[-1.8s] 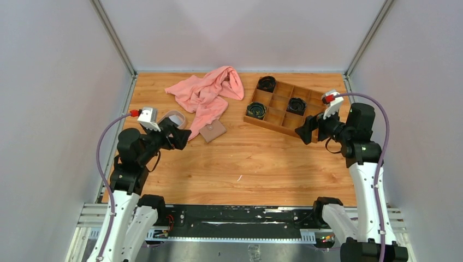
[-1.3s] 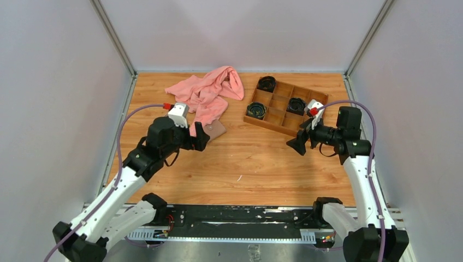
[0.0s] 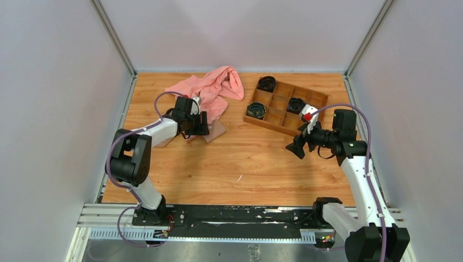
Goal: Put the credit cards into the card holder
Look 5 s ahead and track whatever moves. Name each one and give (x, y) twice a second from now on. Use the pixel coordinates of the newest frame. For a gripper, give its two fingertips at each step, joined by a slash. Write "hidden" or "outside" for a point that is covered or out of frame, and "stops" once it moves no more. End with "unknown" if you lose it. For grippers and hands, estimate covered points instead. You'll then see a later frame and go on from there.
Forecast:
pinkish-brown card holder: (213, 130) (213, 130) (216, 132) (220, 141) (230, 153) (237, 163) (240, 168) (244, 176) (250, 181) (254, 182) (256, 181)
robot's left gripper: (198, 133)/(209, 132) (200, 134)/(209, 133) (206, 132)/(206, 132) (210, 141)/(210, 141) (220, 152)/(220, 152) (228, 162)/(228, 162) (230, 165)/(230, 165) (235, 174)/(235, 174) (241, 178)/(241, 178) (244, 179)/(244, 179) (247, 177)/(247, 177)
robot's right gripper: (286, 146)/(297, 130) (285, 147)/(296, 130) (285, 148)/(295, 130) (284, 148)/(295, 131) (284, 149)/(294, 131) (283, 152)/(292, 133) (282, 153)/(291, 134) (282, 154)/(290, 135) (281, 156)/(289, 136) (281, 158)/(287, 137) (281, 159)/(286, 139)

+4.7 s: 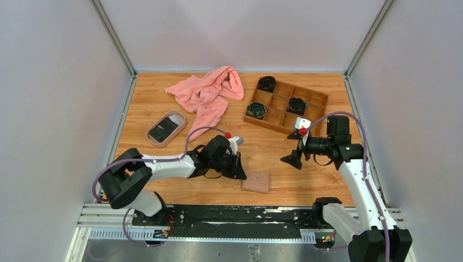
pinkish-brown card holder: (255, 182) (257, 180) (262, 177) (265, 174) stops
robot's left gripper: (246, 178)/(246, 178) (248, 177)/(248, 177) (252, 173)/(252, 173) (254, 171)/(254, 171) stops
robot's right gripper: (281, 159)/(287, 138) (281, 160)/(286, 139) (272, 165)/(274, 150) (262, 173)/(265, 164) (261, 174)/(264, 164) (262, 168)/(262, 167) (263, 165)/(263, 165) (265, 161)/(265, 161) (263, 159)/(263, 159) (260, 159)/(263, 147) (265, 162)/(266, 146)

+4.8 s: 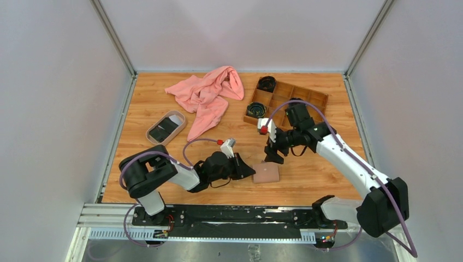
pinkish-brown card holder: (265, 172) (265, 172) (265, 172) (265, 172) (265, 172) (265, 172) (262, 171) (248, 163) (245, 158) (242, 157) (238, 157)
robot's left gripper: (255, 171)/(255, 171) (247, 164)/(254, 165) (234, 145)/(250, 153) (240, 142)/(255, 156) (257, 155)/(266, 164) (262, 159)/(266, 163) (257, 161)/(257, 161) (238, 156)/(238, 156) (240, 147)/(240, 147) (227, 157)/(227, 157) (212, 162)/(212, 162)
robot's right gripper: (265, 160)/(267, 144) (268, 163)/(269, 147) (273, 163)/(275, 146) (279, 156)/(284, 141) (284, 151)/(291, 137) (284, 151)/(290, 137) (283, 151)/(289, 138) (273, 158)/(276, 146) (259, 158)/(264, 150) (254, 158)/(260, 153) (249, 162)/(254, 159)

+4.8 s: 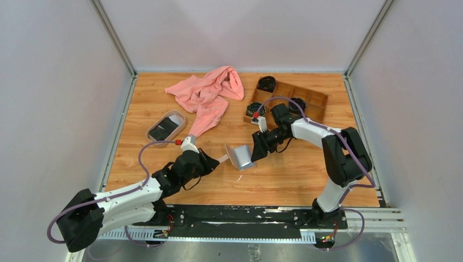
pinkish-brown card holder: (240, 156) (234, 159) (231, 160) stops
robot's left gripper: (218, 161)/(218, 161) (209, 165)/(209, 165) (209, 166)/(209, 166) (208, 168)/(208, 168) (204, 169)/(210, 167) (208, 162)/(213, 161) (211, 163)/(216, 161) (212, 164)/(219, 162) (216, 164)/(223, 162) (232, 154)/(239, 152) (239, 152)/(245, 151)
robot's right gripper: (251, 160)/(256, 157) (246, 163)/(251, 160) (239, 166)/(242, 164) (228, 166)/(231, 163) (222, 175)/(225, 170) (223, 175)/(226, 170) (225, 174)/(228, 169) (225, 173)/(228, 169) (227, 169)/(229, 164) (241, 148)/(243, 142) (247, 146)/(248, 141)

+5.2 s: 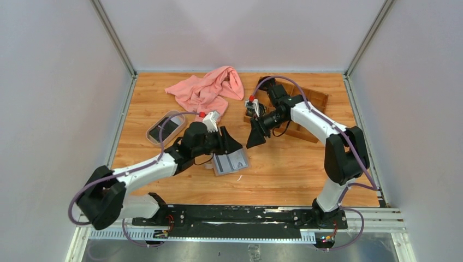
robot's left gripper: (236, 146)/(242, 146) (211, 152)/(223, 153) (210, 161)/(223, 160) (214, 165)/(224, 163) (218, 164)/(226, 162) (217, 163)/(227, 161) (215, 165)/(226, 163) (216, 165)/(227, 162) (223, 163)/(234, 160) (228, 161)/(238, 159) (226, 157)/(236, 155)
robot's right gripper: (247, 146)/(248, 142) (250, 147)/(250, 140) (248, 151)/(248, 144) (244, 159)/(244, 154) (242, 163)/(243, 158) (242, 163)/(243, 158) (242, 163)/(243, 157) (243, 161)/(244, 156) (247, 162)/(250, 157) (246, 162)/(249, 157) (245, 153)/(247, 148)

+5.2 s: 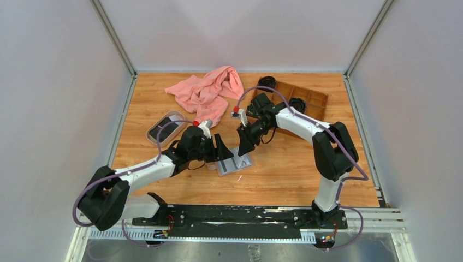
robot's left gripper: (224, 156)/(233, 154) (219, 161)/(226, 159) (218, 164)/(226, 163) (219, 164)/(227, 162) (223, 163)/(228, 161) (226, 159)/(231, 157) (228, 157)/(234, 155) (233, 154)/(240, 150) (236, 152)/(243, 148) (228, 146)/(234, 145) (185, 114)/(207, 118)
robot's right gripper: (239, 155)/(240, 152) (230, 161)/(231, 161) (231, 164)/(232, 163) (231, 163)/(232, 162) (231, 163)/(233, 162) (230, 163)/(233, 161) (232, 156)/(237, 152) (240, 145)/(244, 143) (242, 144)/(246, 142) (249, 144)/(250, 138) (258, 146)/(258, 134)

